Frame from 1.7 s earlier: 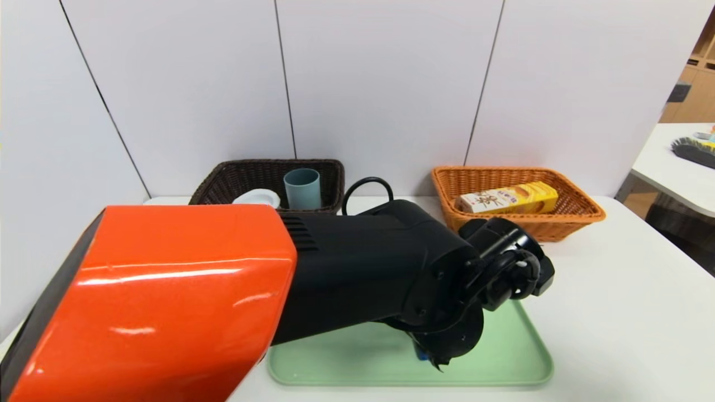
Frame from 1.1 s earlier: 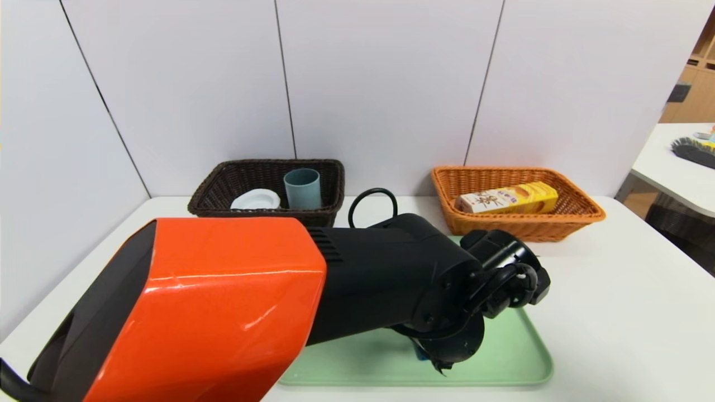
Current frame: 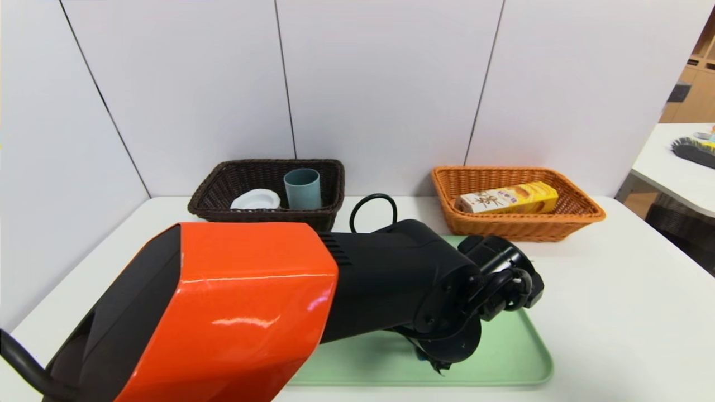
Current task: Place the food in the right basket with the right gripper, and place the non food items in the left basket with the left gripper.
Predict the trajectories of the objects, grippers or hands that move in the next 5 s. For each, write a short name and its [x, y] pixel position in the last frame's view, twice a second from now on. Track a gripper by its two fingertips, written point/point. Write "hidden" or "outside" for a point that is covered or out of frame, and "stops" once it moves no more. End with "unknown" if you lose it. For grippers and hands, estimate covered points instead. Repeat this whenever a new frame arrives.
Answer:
white marker with blue cap: [413, 332] [412, 332] [392, 320] [390, 312] [370, 250] [314, 167] [283, 143] [269, 151] [257, 160] [250, 171] [247, 180]
robot's left gripper: [370, 300]/[429, 307] [381, 303]/[418, 308] [390, 300]/[394, 300] [388, 294]/[393, 295] [375, 245]/[380, 246] [316, 144]/[321, 145] [280, 137]/[283, 137] [272, 147]/[276, 148] [259, 154]/[262, 155] [250, 166]/[253, 166] [251, 175]/[254, 175]
robot's right gripper: outside outside outside outside outside outside [709, 264]/outside [684, 266]/outside [670, 255]/outside [669, 247]/outside [677, 243]/outside

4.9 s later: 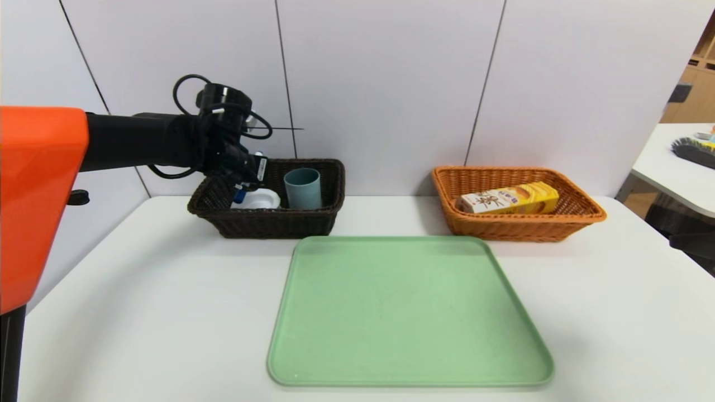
white marker with blue cap: [248, 178] [244, 185] [240, 193] stops
robot's left gripper: [250, 172]/[254, 173] [250, 179]/[253, 179] [250, 181]/[255, 181] [239, 179]/[267, 182] [214, 128]/[257, 137] [135, 145]/[205, 156] outside/[52, 186] outside outside outside outside
robot's right gripper: [674, 244]/outside [682, 238]/outside [682, 238]/outside [682, 238]/outside [690, 226]/outside [697, 309]/outside outside outside outside stops

